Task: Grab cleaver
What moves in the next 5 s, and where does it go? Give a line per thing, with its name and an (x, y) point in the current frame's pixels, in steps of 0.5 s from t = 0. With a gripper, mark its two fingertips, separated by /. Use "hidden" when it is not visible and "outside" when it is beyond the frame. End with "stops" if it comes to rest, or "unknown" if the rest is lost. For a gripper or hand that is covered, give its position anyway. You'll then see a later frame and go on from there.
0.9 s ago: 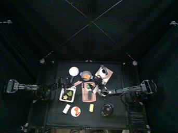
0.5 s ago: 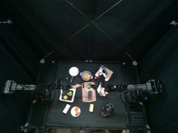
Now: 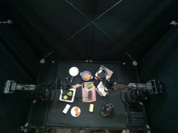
toy cleaver: (76, 86) (78, 89) (80, 89) (81, 90) (82, 90) (84, 91) (86, 91) stops
left gripper: (73, 87)/(72, 88) (75, 89)/(75, 90) (76, 89)/(76, 91) (77, 90)/(77, 91) (78, 90)/(78, 91) (80, 90)/(80, 91) (82, 90)/(82, 92) (83, 90)/(83, 93) (82, 88)/(82, 93) (80, 87)/(80, 94) (80, 88)/(79, 94)
right gripper: (94, 83)/(94, 85) (87, 84)/(87, 88) (87, 85)/(87, 89) (87, 86)/(87, 90) (85, 87)/(86, 90) (86, 87)/(87, 91) (88, 87)/(89, 91) (90, 88)/(91, 92) (92, 90)/(92, 92) stops

